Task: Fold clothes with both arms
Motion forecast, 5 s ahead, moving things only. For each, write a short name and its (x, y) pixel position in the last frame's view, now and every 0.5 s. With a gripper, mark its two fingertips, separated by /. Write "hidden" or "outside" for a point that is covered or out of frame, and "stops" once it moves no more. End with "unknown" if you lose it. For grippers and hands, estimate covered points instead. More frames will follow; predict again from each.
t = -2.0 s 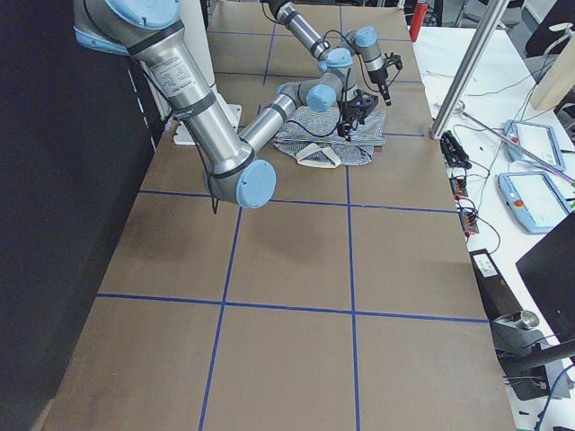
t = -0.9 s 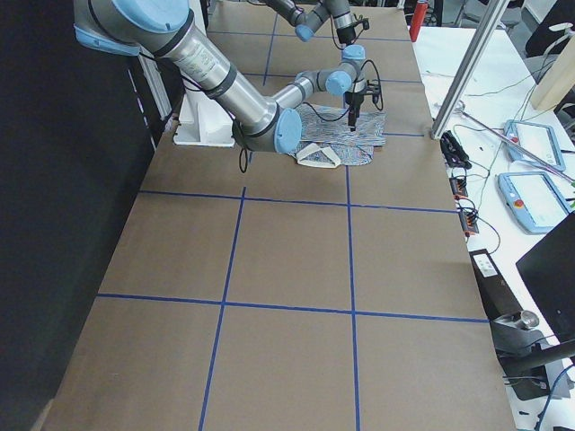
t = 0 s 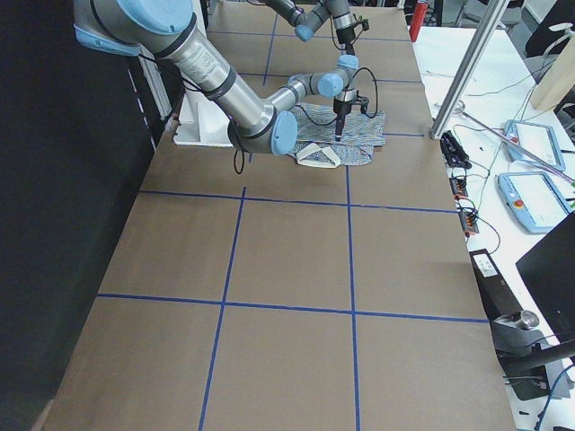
robot's left gripper: (353, 71)/(354, 74) (353, 71)/(353, 74) (352, 71)/(353, 74) (352, 71)/(353, 74) (352, 70)/(353, 73) (352, 67)/(353, 69) (351, 65)/(351, 67) (349, 63)/(350, 65) stops
robot's right gripper: (339, 131)/(337, 141) (337, 137)/(336, 146) (341, 156)/(341, 166) (345, 164)/(346, 174) (358, 145)/(360, 157) (365, 139)/(366, 151) (368, 141)/(369, 153) (370, 143)/(371, 155) (370, 150)/(374, 162) (379, 157)/(384, 170) (363, 138)/(364, 152)

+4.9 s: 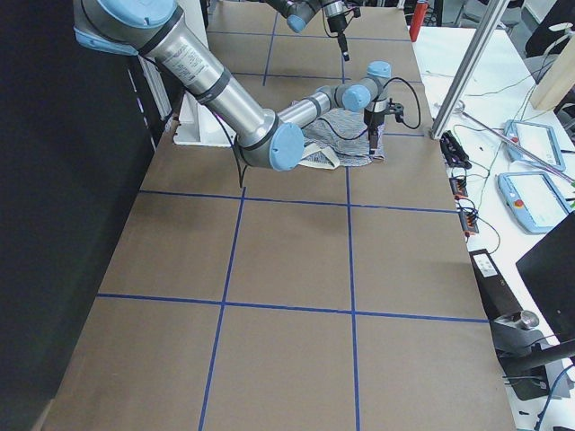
robot's right gripper: (369, 141)/(371, 155) (329, 131)/(326, 144) (298, 129)/(293, 140) (288, 139)/(283, 150) (273, 148)/(267, 158) (276, 140)/(267, 148) (282, 139)/(270, 145) (282, 140)/(270, 146) (282, 143)/(273, 147) (280, 144)/(279, 144) (281, 140)/(280, 140)

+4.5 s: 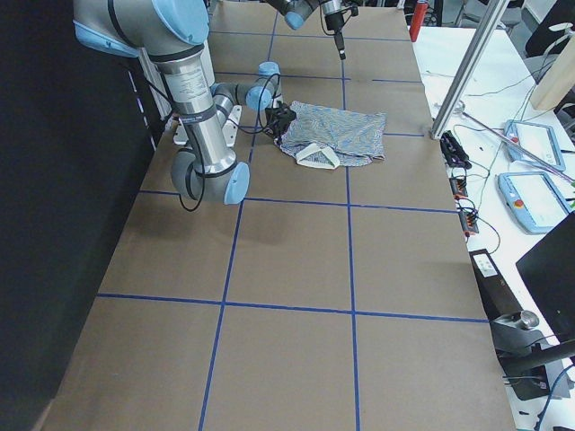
striped shirt with white collar: (331, 136) (329, 136) (328, 136) (326, 136) (326, 136) (325, 136) (325, 136) (321, 134) (309, 128) (309, 126) (316, 127)
robot's left gripper: (342, 60)/(343, 62) (342, 59)/(343, 60) (330, 69)/(333, 70) (302, 91)/(305, 94) (292, 100)/(295, 104) (290, 102)/(293, 106) (289, 104)/(291, 108) (287, 104)/(287, 104) (272, 88)/(272, 88) (265, 84)/(265, 84) (292, 77)/(292, 77)
robot's right gripper: (280, 144)/(279, 144) (281, 140)/(280, 140) (276, 136)/(275, 136) (273, 136)/(272, 136) (272, 136)/(272, 136) (272, 136)/(272, 136) (272, 135)/(272, 136) (272, 136)/(271, 137) (261, 137)/(261, 138) (263, 128)/(262, 129) (297, 124)/(296, 125)

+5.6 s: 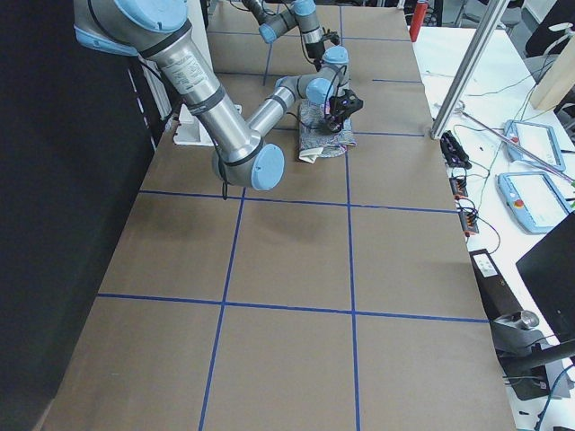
robot's left gripper: (324, 86)/(325, 86) (347, 95)/(348, 96) (359, 87)/(362, 91) (347, 101)/(347, 101) (336, 114)/(336, 114) (351, 111)/(351, 111) (372, 97)/(372, 97) (376, 77)/(376, 77) (370, 42)/(370, 42) (369, 14)/(368, 14) outside/(348, 0)
robot's right gripper: (341, 129)/(340, 130) (359, 136)/(358, 136) (376, 135)/(365, 144) (373, 137)/(358, 150) (370, 136)/(355, 150) (367, 137)/(353, 151) (365, 139)/(350, 153) (370, 151)/(356, 167) (375, 193)/(367, 214) (366, 242)/(366, 270) (347, 264)/(351, 295)

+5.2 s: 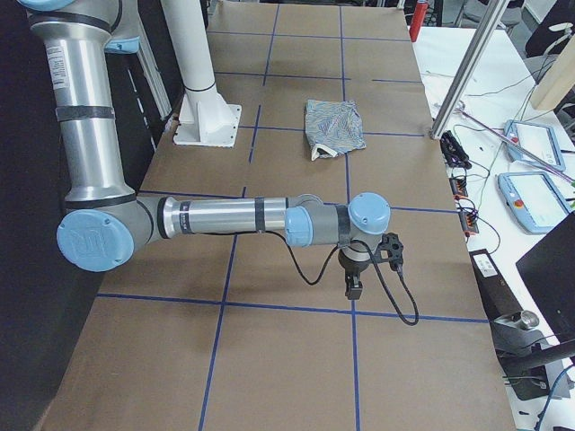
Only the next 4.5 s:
robot's right gripper: (345, 263)/(349, 293) (340, 251)/(343, 280) (339, 244)/(343, 273) (336, 239)/(340, 268) (331, 243)/(334, 272) (328, 253)/(331, 283) stops

